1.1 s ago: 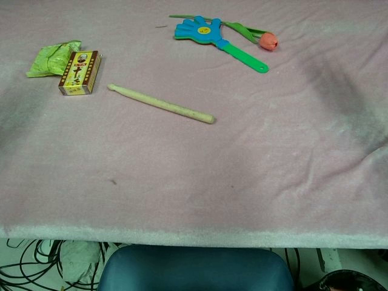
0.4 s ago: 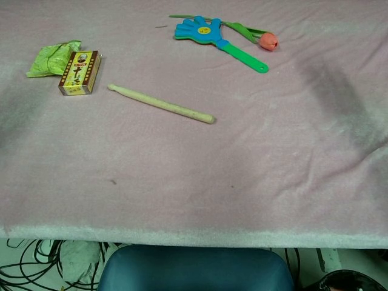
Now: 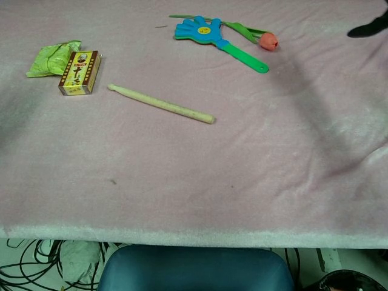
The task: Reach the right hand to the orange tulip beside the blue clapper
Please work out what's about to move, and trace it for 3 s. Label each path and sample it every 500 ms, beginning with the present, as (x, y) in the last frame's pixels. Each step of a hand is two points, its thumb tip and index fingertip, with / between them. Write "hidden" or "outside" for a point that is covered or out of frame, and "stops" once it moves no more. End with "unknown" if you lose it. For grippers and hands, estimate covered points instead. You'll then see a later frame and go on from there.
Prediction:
orange tulip with green stem: (240, 30) (240, 30) (240, 30) (242, 30) (247, 24) (253, 5) hidden
black five-fingered robot hand: (349, 35)/(386, 2) (275, 28)/(282, 0) (263, 44)/(262, 17) (265, 53)/(260, 37) (268, 41)/(263, 28) (269, 13)/(264, 5) outside

